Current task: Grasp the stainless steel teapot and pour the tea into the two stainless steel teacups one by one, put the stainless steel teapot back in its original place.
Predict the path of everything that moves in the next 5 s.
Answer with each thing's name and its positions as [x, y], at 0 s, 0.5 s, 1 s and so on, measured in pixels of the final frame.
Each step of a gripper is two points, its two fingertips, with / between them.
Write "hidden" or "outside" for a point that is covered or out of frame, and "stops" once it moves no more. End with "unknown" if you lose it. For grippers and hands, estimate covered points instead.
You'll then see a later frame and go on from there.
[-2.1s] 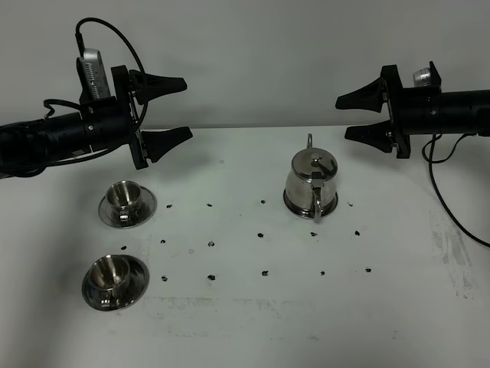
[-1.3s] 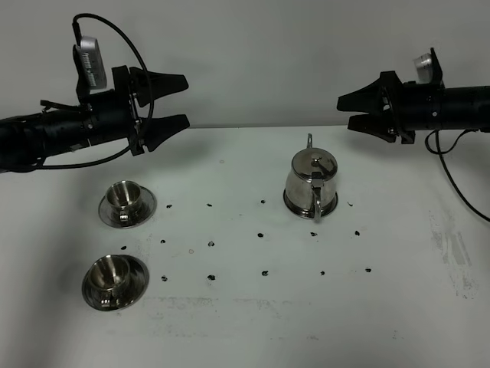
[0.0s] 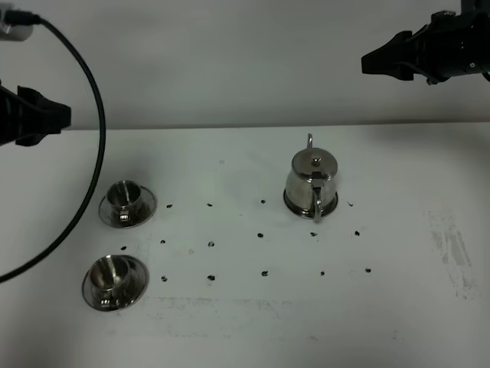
left gripper: [70, 117]/[61, 120] [30, 195]/[20, 201] outside outside outside outside outside outside outside outside outside
right gripper: [362, 64]/[375, 64] [331, 98]/[349, 96] [304, 133]/[327, 127] [288, 156]/[313, 148] [285, 171]/[311, 162] [288, 179]/[315, 169] [289, 184]/[317, 176] [291, 186]/[321, 178] [297, 179]/[329, 173] [301, 180]/[334, 174] [300, 189]/[332, 185]

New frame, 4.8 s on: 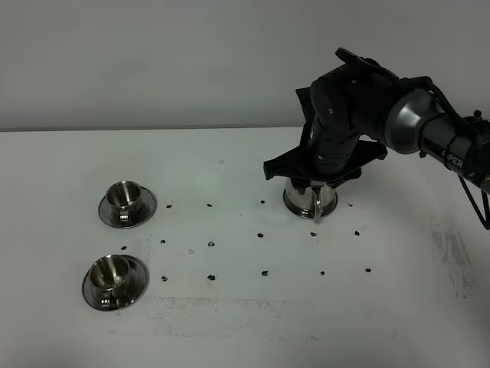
stainless steel teapot: [312, 181] [312, 181] [312, 179] [312, 179] [311, 179] [308, 178] [306, 178] [303, 169] [291, 154] [251, 171] [207, 212]
right gripper: [302, 187]/[334, 182] [297, 193]/[329, 189] [303, 194]/[335, 190] [309, 195]/[339, 191] [309, 194]/[335, 190] [312, 196]/[328, 192] [314, 196]/[323, 193] [313, 188]/[322, 185] [302, 173]/[311, 170] [267, 190]/[275, 185] [229, 229]/[236, 224]

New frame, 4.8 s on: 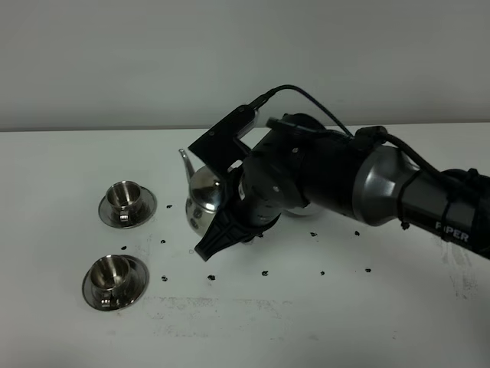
stainless steel teapot: [213, 202] [199, 228] [180, 255] [165, 270] [162, 269] [163, 264] [164, 262] [164, 258] [163, 253] [162, 249] [163, 246]
right gripper: [234, 220]/[241, 215] [222, 243]/[229, 237] [207, 264]/[213, 257] [195, 274]/[198, 267] [193, 271]/[195, 263] [194, 264]/[195, 256] [196, 261]/[196, 253] [198, 256]/[197, 248] [197, 249]/[196, 242] [196, 242]/[193, 235] [196, 239]/[193, 232]

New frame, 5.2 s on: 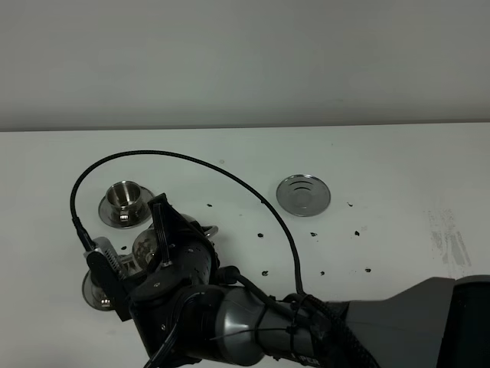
stainless steel teapot: [163, 245] [160, 244] [160, 241] [160, 236] [159, 235] [160, 233] [160, 233] [161, 232] [161, 232] [161, 232] [165, 236]
right gripper: [196, 238]/[193, 231] [192, 236]/[189, 229] [191, 232]/[188, 225] [191, 227]/[187, 220] [191, 225]/[186, 218] [191, 223]/[186, 216] [192, 222]/[187, 215] [192, 221]/[188, 214] [192, 220]/[188, 213] [192, 220]/[188, 213] [197, 228]/[193, 221]

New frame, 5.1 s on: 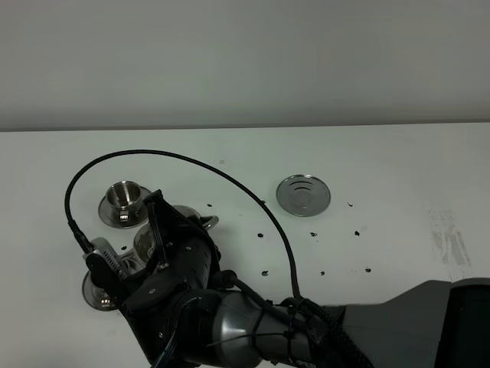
stainless steel teapot: [166, 237] [170, 238] [175, 247] [162, 283] [173, 313] [178, 272] [181, 203] [173, 188] [167, 180] [170, 182] [170, 175]
right gripper: [198, 229]/[194, 222] [203, 238]/[202, 230] [205, 255]/[209, 247] [191, 294]/[197, 287] [201, 323]/[207, 316] [205, 281]/[210, 274] [208, 211]/[212, 204] [202, 192]/[204, 185] [197, 181]/[198, 174] [201, 181]/[200, 174] [201, 173]/[199, 166]

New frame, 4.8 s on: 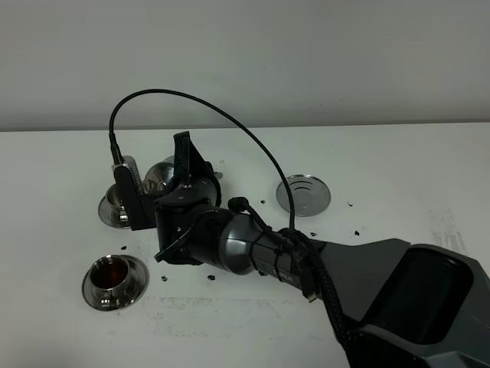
stainless steel teapot: [170, 179] [171, 171] [168, 172] [170, 167] [172, 165] [172, 163] [170, 161] [168, 159] stops
right gripper: [201, 178]/[200, 171] [200, 168]/[198, 161] [196, 166]/[193, 159] [197, 159]/[193, 153] [198, 157]/[194, 150] [197, 154]/[192, 147] [195, 150]/[190, 144] [193, 148]/[189, 142] stops

